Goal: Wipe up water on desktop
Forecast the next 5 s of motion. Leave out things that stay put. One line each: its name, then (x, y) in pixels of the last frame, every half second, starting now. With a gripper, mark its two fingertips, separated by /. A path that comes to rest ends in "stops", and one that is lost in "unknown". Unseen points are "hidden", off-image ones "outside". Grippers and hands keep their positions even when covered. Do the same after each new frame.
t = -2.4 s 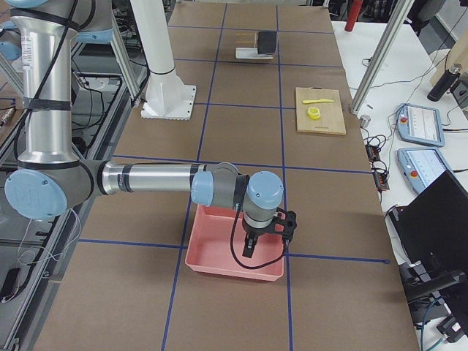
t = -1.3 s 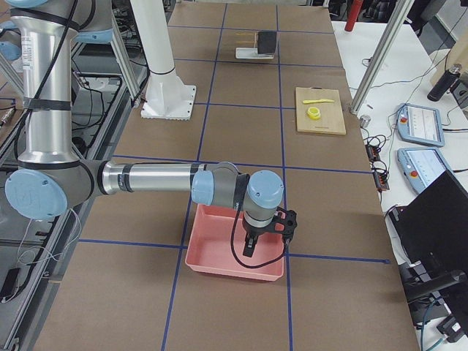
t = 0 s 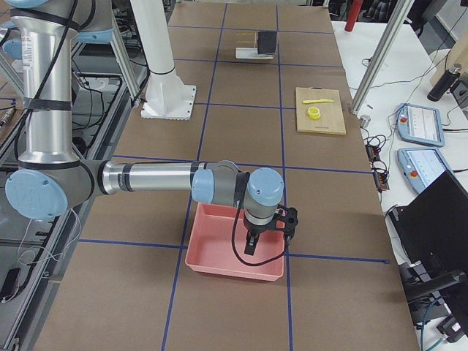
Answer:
dark grey cloth: (267, 42) (267, 42) (267, 42) (267, 42) (267, 42) (267, 42) (267, 42) (267, 42) (267, 40) (268, 33) (270, 31)
robot's left gripper: outside outside (265, 15)/(267, 18) (266, 24)/(269, 28) (266, 28)/(268, 32) (265, 30)/(267, 33) (265, 32)/(267, 34) (265, 32)/(266, 34) (265, 33)/(265, 34) (265, 29)/(265, 29) (271, 17)/(271, 17)
robot's right gripper: (255, 223)/(250, 248) (256, 222)/(250, 248) (256, 222)/(251, 248) (256, 222)/(251, 247) (256, 222)/(250, 247) (256, 221)/(250, 247) (256, 221)/(250, 247) (256, 221)/(250, 247) (256, 221)/(251, 247) (258, 214)/(254, 240) (267, 185)/(269, 208)

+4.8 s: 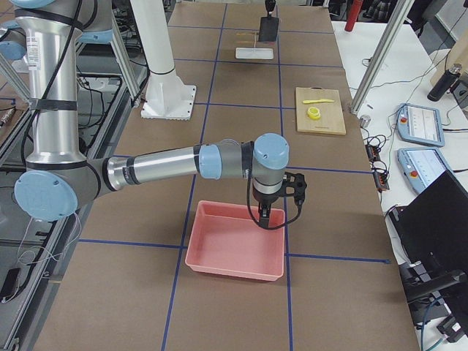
dark grey cloth: (268, 29) (273, 35) (277, 40) (275, 50) (270, 62) (261, 71) (251, 81) (250, 84) (252, 88) (254, 94) (256, 99)
robot's left gripper: (268, 20)/(268, 20) (275, 15)/(275, 15) (278, 25)/(278, 25) (275, 42)/(275, 42) (270, 52)/(271, 52) (259, 66)/(260, 66) (251, 72)/(252, 72) (249, 72)/(249, 72) (249, 73)/(250, 73) (250, 73)/(251, 73) (254, 63)/(263, 65)
robot's right gripper: (264, 197)/(263, 222) (270, 161)/(277, 183) (272, 131)/(283, 149) (266, 103)/(280, 118) (250, 80)/(263, 91) (241, 75)/(254, 86) (240, 75)/(252, 86) (240, 76)/(251, 85) (245, 80)/(245, 80) (245, 81)/(245, 81) (251, 89)/(252, 89)

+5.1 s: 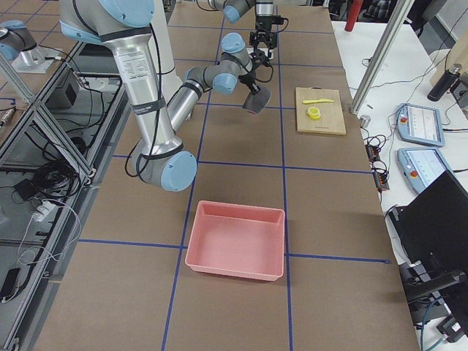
dark grey cloth: (257, 100) (259, 122) (262, 143) (264, 164) (252, 160) (238, 153) (227, 141) (239, 151) (258, 168) (249, 166) (235, 161)
robot's left gripper: (255, 60)/(266, 61) (263, 41)/(273, 43) (268, 29)/(273, 33) (272, 12)/(274, 20) (272, 8)/(273, 18) (275, 7)/(276, 17) stops
robot's right gripper: (253, 91)/(253, 92) (263, 113)/(263, 113) (270, 141)/(271, 141) (267, 156)/(267, 156) (250, 153)/(250, 154) (228, 139)/(228, 139) (219, 128)/(219, 128) (239, 140)/(239, 141) (260, 160)/(261, 161) (260, 161)/(261, 161) (240, 152)/(240, 153)

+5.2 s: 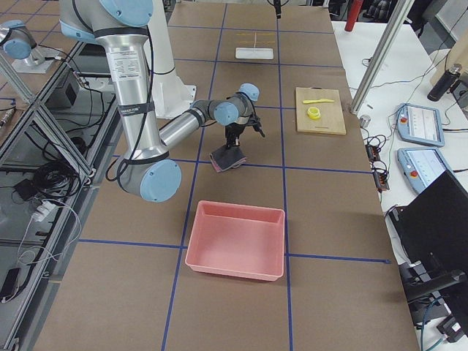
dark grey cloth: (228, 158) (223, 151) (227, 153) (235, 161) (243, 169) (250, 169) (255, 161) (254, 181) (252, 208) (250, 226) (250, 235)
robot's left gripper: (276, 8)/(278, 19) (276, 8)/(278, 19) (277, 9)/(278, 19) (277, 9)/(279, 20) (278, 9)/(279, 19) (277, 9)/(279, 20) (276, 8)/(278, 19) outside/(276, 8) outside outside outside
robot's right gripper: (228, 149)/(229, 149) (218, 141)/(218, 142) (239, 143)/(239, 144) (253, 157)/(253, 158) (252, 169)/(252, 169) (250, 150)/(250, 151) (254, 140)/(254, 140) (260, 173)/(260, 174) (253, 201)/(253, 201) (252, 225)/(253, 225) (249, 219)/(254, 235)

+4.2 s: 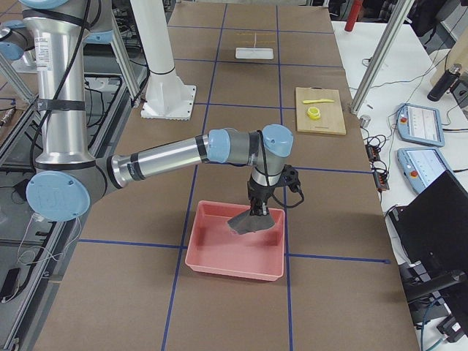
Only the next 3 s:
dark grey cloth: (251, 222) (250, 230) (249, 239) stops
robot's right gripper: (252, 214)/(253, 214) (250, 224)/(253, 231) (250, 213)/(258, 236) (259, 216)/(262, 241) (260, 215)/(261, 240) (258, 219)/(257, 244) (257, 217)/(255, 243)

